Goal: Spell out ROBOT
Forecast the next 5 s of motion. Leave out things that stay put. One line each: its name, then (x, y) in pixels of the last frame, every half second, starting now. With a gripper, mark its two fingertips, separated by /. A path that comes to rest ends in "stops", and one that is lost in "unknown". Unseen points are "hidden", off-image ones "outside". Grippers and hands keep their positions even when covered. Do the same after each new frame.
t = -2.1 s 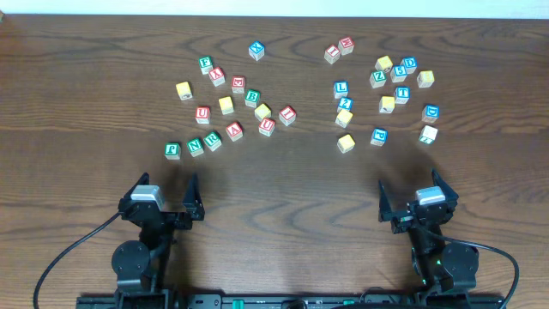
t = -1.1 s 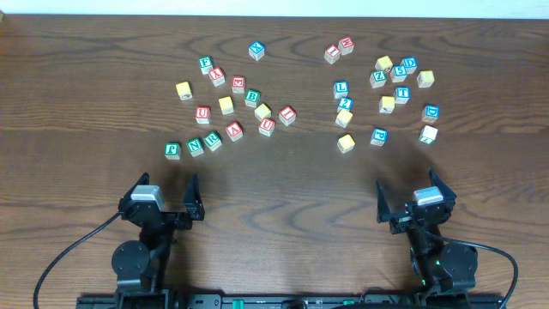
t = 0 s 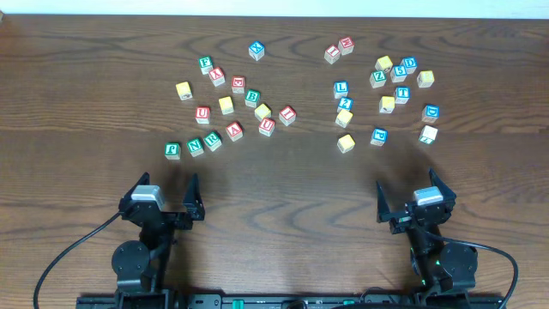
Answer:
robot's left gripper: (149, 174)/(194, 176) (144, 165)/(192, 170) (156, 108)/(202, 115) (163, 103)/(206, 109) (160, 123)/(203, 118) (179, 106)/(222, 99) (176, 115)/(213, 99) (194, 125)/(231, 107) (199, 135)/(233, 117) (197, 140)/(228, 120) (203, 147)/(234, 129)

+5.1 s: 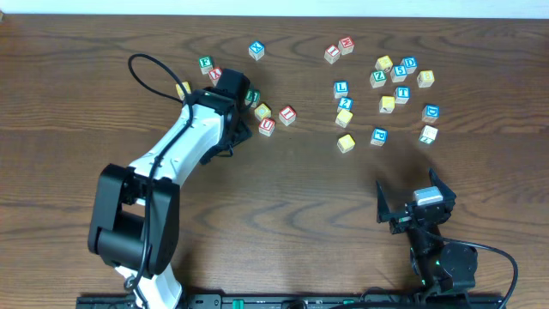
robot's left gripper: (205, 150)/(235, 134) (206, 147)/(231, 133) (208, 145)/(226, 133) (209, 149)/(226, 138) (205, 146)/(222, 134) (208, 145)/(225, 135) (210, 146)/(225, 137) (210, 144)/(220, 138) (211, 143)/(219, 138) (204, 143)/(215, 141) (236, 180)/(246, 181)

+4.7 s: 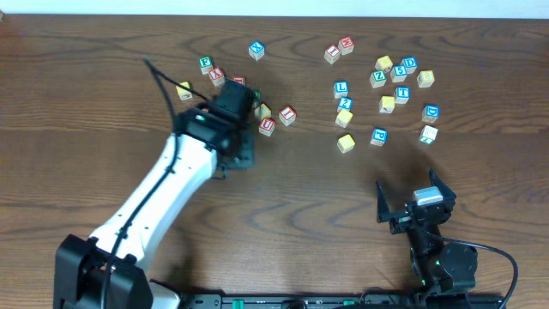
robot's left gripper: (227, 156)/(238, 156) (237, 197)/(247, 197) (240, 183)/(250, 183) (240, 184)/(249, 184) (238, 189)/(248, 190) (235, 190)/(251, 190) (227, 168)/(264, 172) (236, 119)/(277, 124) (245, 111)/(285, 115) (200, 88)/(241, 84) (199, 90)/(236, 85)

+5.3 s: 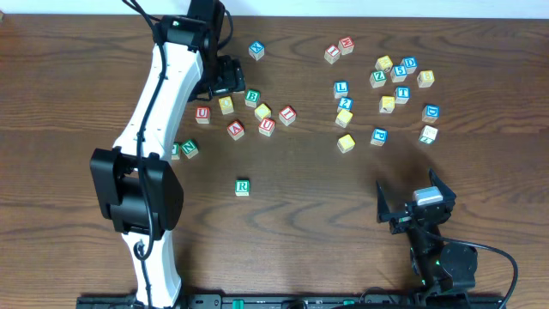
robot's left gripper: (198, 94)/(235, 88) (205, 100)/(239, 94) (210, 97)/(244, 92) (217, 104)/(242, 101) (215, 103)/(239, 100) (217, 101)/(240, 97) (217, 105)/(239, 102) (221, 104)/(235, 101) (222, 108)/(235, 106) (222, 105)/(235, 103) (223, 104)/(230, 102)

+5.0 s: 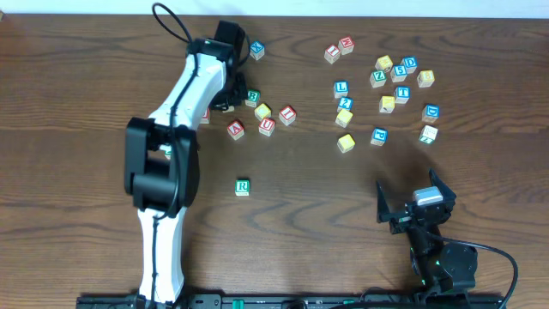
yellow O block: (227, 104) hidden hidden hidden hidden hidden hidden hidden hidden hidden (261, 188)
robot's left gripper: (223, 104)/(230, 102) (217, 110)/(228, 110) (260, 183)/(269, 184) (260, 186)/(268, 186) (259, 189)/(267, 189) (259, 189)/(267, 189) (258, 188)/(266, 188) (255, 189)/(269, 189) (254, 188)/(268, 188) (251, 145)/(275, 147) (228, 80)/(258, 85)

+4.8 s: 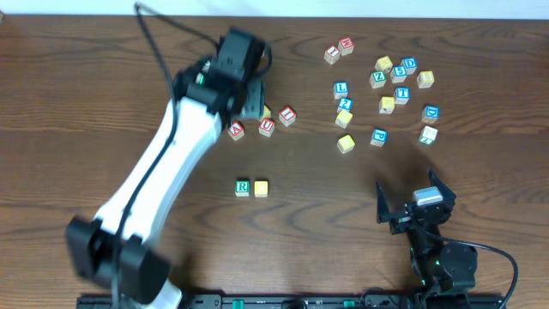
robot's left gripper: (221, 94)/(252, 98) (234, 93)/(260, 99) (237, 84)/(261, 90) (240, 93)/(262, 98) (244, 89)/(263, 93) (244, 92)/(262, 96) (245, 93)/(264, 97) (246, 94)/(264, 98) (248, 95)/(262, 98) (246, 97)/(263, 101) (251, 96)/(260, 98)

